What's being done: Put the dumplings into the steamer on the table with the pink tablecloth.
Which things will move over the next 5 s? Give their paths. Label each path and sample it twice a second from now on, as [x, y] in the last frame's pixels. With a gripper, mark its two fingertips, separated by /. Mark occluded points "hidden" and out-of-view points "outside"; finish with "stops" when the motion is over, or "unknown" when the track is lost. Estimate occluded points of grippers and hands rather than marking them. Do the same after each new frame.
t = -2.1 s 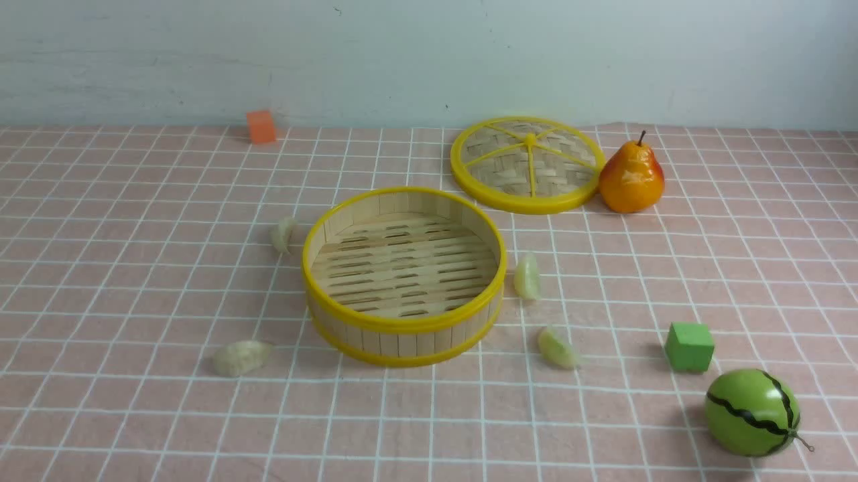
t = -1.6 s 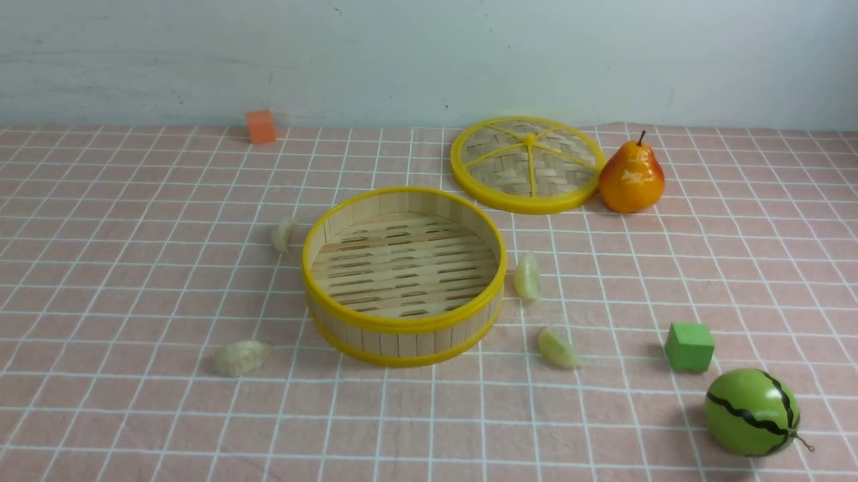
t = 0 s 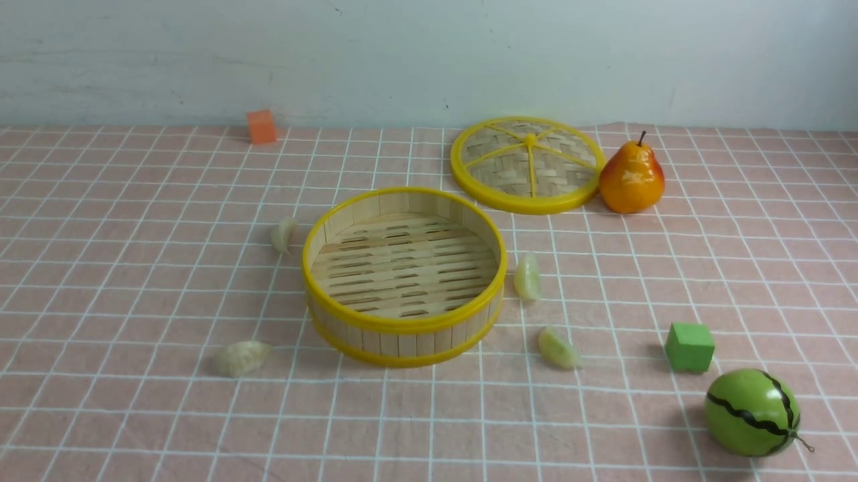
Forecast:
slim white dumpling: [283, 236] [283, 236] [283, 236] [283, 236] [278, 236] [322, 219] [367, 223] [370, 249] stops
plump white dumpling: [241, 357] [241, 357] [241, 357] [241, 357] [241, 357] [241, 357] [241, 357] [241, 357] [240, 357] [268, 323] [342, 237]
robot's left gripper: outside [24, 298]/[24, 298] [221, 240]/[221, 240] [245, 195]/[255, 193] [263, 230]/[294, 231] [297, 181]/[314, 180] [372, 238]/[399, 243] [247, 124]/[293, 129] [226, 326]/[259, 342] [244, 342]/[265, 350] [316, 213]/[337, 211]
robot's right gripper: outside outside outside outside [776, 478]/[778, 477] [776, 477]/[778, 475] [769, 472]/[772, 471] [760, 481]/[765, 479] outside outside [720, 480]/[725, 476]

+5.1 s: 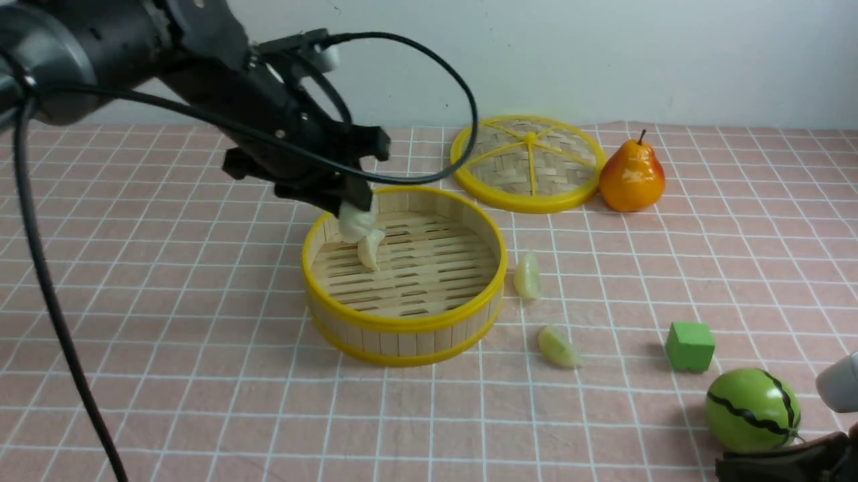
plump white dumpling: [357, 220] [380, 276] [389, 299] stops
pale green dumpling: [528, 277] [528, 277] [528, 277] [528, 277] hidden hidden [416, 182] hidden [425, 245] stops
pale green dumpling: [558, 348] [558, 348] [558, 348] [558, 348] [558, 348] [558, 348] [558, 348] [558, 348] hidden [459, 186] [440, 264]
robot's left gripper: [354, 204]/[375, 200] [387, 287]/[409, 286] [267, 126]/[315, 125] [13, 390]/[26, 390] outside outside [2, 477]/[4, 478] [0, 475]/[3, 476] [4, 476]/[8, 477] stops
robot's right gripper: [720, 479]/[725, 475] outside [665, 297]/[672, 296] [555, 291]/[582, 279] [511, 278]/[541, 267] [524, 263]/[546, 251] [402, 216]/[424, 203] [437, 208]/[486, 174] [553, 364]/[592, 343] [545, 311]/[560, 302] [434, 302]/[447, 292]

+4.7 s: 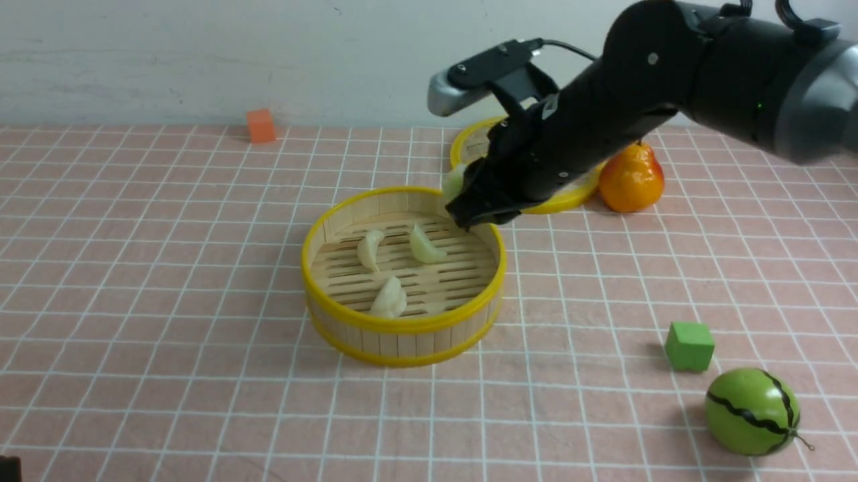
pale green dumpling: [459, 186] [435, 291] stops
robot's left gripper: [5, 474]/[11, 475] [5, 473]/[11, 474] [6, 473]/[11, 474] [4, 473]/[12, 474] [3, 473]/[14, 475] [1, 476]/[13, 477] [0, 476]/[14, 478] outside/[15, 478] outside outside outside
robot's right gripper: [462, 219]/[477, 210] [423, 302]/[452, 280] [640, 26]/[679, 2] [746, 320]/[746, 320] outside outside outside stops

